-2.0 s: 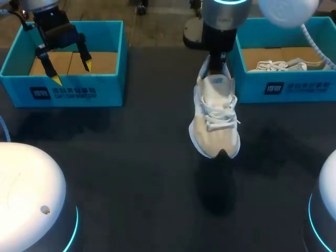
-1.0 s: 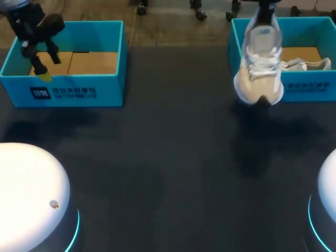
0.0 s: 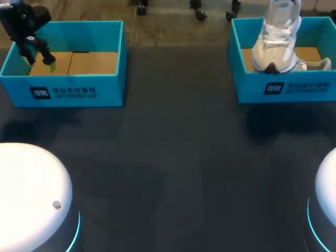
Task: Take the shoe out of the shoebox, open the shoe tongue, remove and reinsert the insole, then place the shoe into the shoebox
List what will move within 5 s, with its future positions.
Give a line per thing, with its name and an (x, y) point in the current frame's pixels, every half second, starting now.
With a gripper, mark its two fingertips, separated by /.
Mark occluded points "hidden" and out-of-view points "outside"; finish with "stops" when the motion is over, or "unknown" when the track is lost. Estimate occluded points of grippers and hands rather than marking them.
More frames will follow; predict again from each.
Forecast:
white and beige sneaker: (277, 32) (291, 18) (290, 14) (289, 11) (289, 8) (291, 6) (292, 9) (291, 23) (292, 25) (291, 28) (292, 31)
robot's left gripper: (35, 64)/(53, 71) (16, 66)/(41, 64) (10, 71)/(37, 62) (9, 74)/(35, 62) (9, 74)/(35, 62) (9, 74)/(35, 62) (9, 74)/(35, 62) (9, 74)/(35, 62) (9, 74)/(35, 62) (9, 74)/(35, 62) (10, 71)/(37, 62)
robot's right gripper: (290, 0)/outside outside outside outside outside outside outside (334, 18)/outside (333, 19)/outside (334, 23)/outside (333, 28)/outside

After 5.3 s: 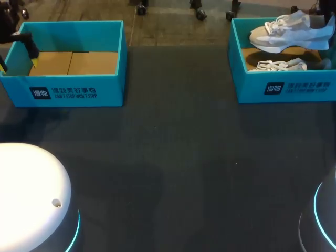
white and beige sneaker: (293, 33) (292, 37) (291, 41) (289, 45) (288, 49) (286, 52) (285, 51) (284, 50) (283, 48) stops
robot's right gripper: (334, 30)/outside (334, 37)/outside (331, 44)/(334, 44) (328, 44)/(331, 44) (327, 49)/(330, 49) (324, 53)/(327, 53) (321, 52)/(324, 51) (320, 53)/(323, 53) (321, 48)/(324, 48) (318, 51)/(321, 51) (314, 52)/(326, 51)

